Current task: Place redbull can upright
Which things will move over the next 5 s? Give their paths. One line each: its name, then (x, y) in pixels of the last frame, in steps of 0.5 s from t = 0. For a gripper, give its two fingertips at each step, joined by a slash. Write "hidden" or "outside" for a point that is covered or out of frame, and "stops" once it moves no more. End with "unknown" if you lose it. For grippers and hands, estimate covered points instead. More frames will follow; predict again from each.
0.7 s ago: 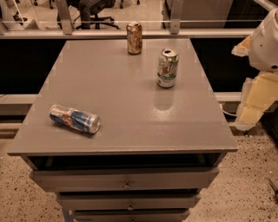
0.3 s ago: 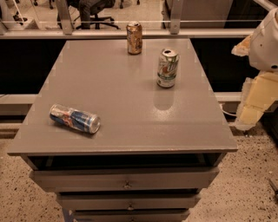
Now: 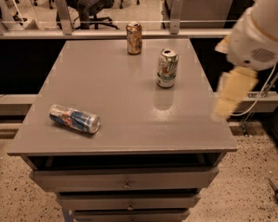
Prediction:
blue and silver Red Bull can: (75, 118) (75, 118) (75, 118) (75, 118) (75, 118) (75, 118) (75, 118) (75, 118) (77, 115) (79, 106) (80, 86)
robot gripper: (216, 119)/(216, 49) (159, 101)/(168, 38) (109, 86)/(126, 29) (98, 91)/(116, 35) (72, 101)/(94, 47) (58, 115)/(84, 63) (52, 126)/(81, 76) (52, 133)/(82, 87) (60, 127)/(79, 97) (66, 114)/(75, 97) (65, 92)/(75, 77)

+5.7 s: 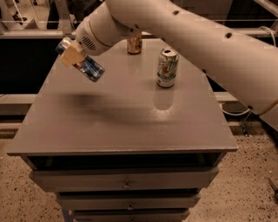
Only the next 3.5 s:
blue and silver Red Bull can: (80, 59) (74, 60) (73, 62) (73, 66) (76, 75) (78, 83) (80, 87) (81, 89)
robot gripper: (64, 63)/(74, 49) (57, 60)/(69, 45) (55, 61)/(69, 46) (57, 65)/(73, 50) (60, 72)/(76, 59) (64, 80)/(79, 67) (66, 88)/(83, 73) (67, 99)/(95, 73)

